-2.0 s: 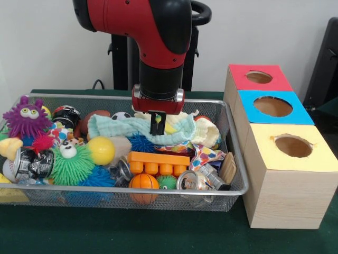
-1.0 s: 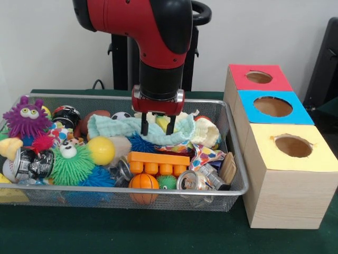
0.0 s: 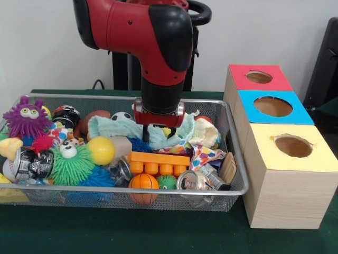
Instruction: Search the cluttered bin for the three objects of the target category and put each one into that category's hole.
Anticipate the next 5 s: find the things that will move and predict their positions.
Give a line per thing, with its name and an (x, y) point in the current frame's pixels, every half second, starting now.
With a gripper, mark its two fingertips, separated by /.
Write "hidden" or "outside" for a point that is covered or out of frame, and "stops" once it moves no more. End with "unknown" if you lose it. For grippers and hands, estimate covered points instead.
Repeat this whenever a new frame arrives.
mint green cloth: (143, 131) (144, 132) (144, 132) (145, 132) (145, 132) (146, 131) (146, 131) (144, 123) (157, 111) (159, 91) (185, 103)
gripper: (163, 145)/(146, 144) (165, 147)/(148, 146) (161, 146)/(149, 145) (154, 145)/(154, 145) (154, 145)/(154, 145) (157, 141)/(157, 141) (158, 138)/(158, 138) (153, 120)/(153, 120) (160, 82)/(160, 82) (163, 51)/(163, 51) (188, 64)/(188, 64)

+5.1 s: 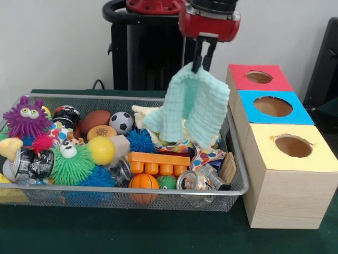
mint green cloth: (192, 107) (203, 112) (194, 104) (186, 95) (189, 86) (202, 82) (207, 86) (209, 88) (211, 87) (217, 88) (235, 97)
gripper: (197, 72)/(197, 72) (213, 81)/(213, 81) (194, 68)/(194, 68) (186, 57)/(186, 57) (192, 50)/(192, 50) (206, 44)/(206, 44) (213, 48)/(213, 48) (214, 50)/(214, 50) (214, 50)/(214, 50) (223, 50)/(223, 50) (246, 62)/(246, 62)

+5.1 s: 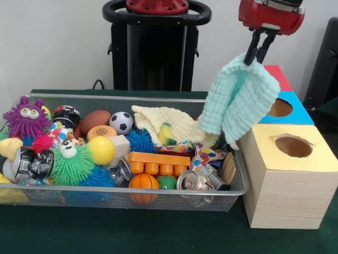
mint green cloth: (239, 99) (239, 102) (243, 102) (251, 99) (256, 99) (253, 107) (260, 110) (280, 109) (286, 117) (274, 128) (262, 137)
gripper: (247, 64)/(247, 64) (247, 69)/(247, 69) (256, 68)/(256, 68) (273, 66)/(273, 66) (276, 67)/(276, 67) (272, 78)/(272, 78) (288, 84)/(288, 84) (316, 86)/(316, 86) (323, 109)/(323, 109) (283, 142)/(283, 142) (251, 145)/(251, 145)

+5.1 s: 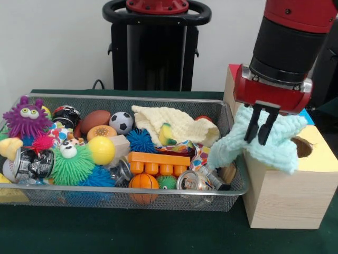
mint green cloth: (260, 139) (277, 131) (287, 125) (276, 127) (262, 127) (265, 128) (269, 125) (266, 130) (262, 134) stops
gripper: (249, 141)/(249, 141) (290, 116)/(290, 116) (326, 101)/(326, 101) (284, 102)/(284, 102) (256, 101)/(256, 101) (271, 102)/(271, 102) (290, 100)/(290, 100) (277, 108)/(277, 108) (268, 118)/(268, 118) (288, 133)/(288, 133) (291, 139)/(291, 139)

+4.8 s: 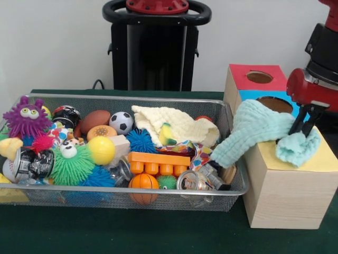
mint green cloth: (265, 133) (265, 134) (264, 136) (264, 136) (260, 133) (255, 133) (227, 132) (189, 133) (176, 134) (173, 135) (176, 134)
gripper: (292, 137)/(292, 137) (288, 142)/(288, 142) (274, 139)/(274, 139) (275, 134)/(275, 134) (260, 118)/(260, 118) (230, 113)/(230, 113) (190, 109)/(190, 109) (159, 106)/(159, 106) (149, 105)/(149, 105) (148, 107)/(148, 107) (155, 105)/(155, 105)

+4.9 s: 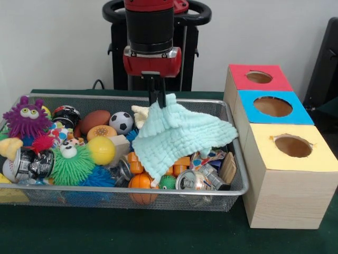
mint green cloth: (177, 135) (168, 126) (149, 116) (129, 108) (132, 107) (146, 108) (146, 121) (145, 126) stops
pale yellow cloth: (176, 126) (175, 126) (172, 125) (168, 124) stops
gripper: (154, 106)/(154, 106) (145, 99)/(145, 99) (127, 92)/(127, 92) (103, 81)/(103, 81) (110, 79)/(110, 79) (149, 79)/(149, 79) (159, 79)/(156, 79) (163, 78)/(144, 79) (165, 81)/(146, 82) (199, 93)/(180, 94) (229, 117)/(211, 119)

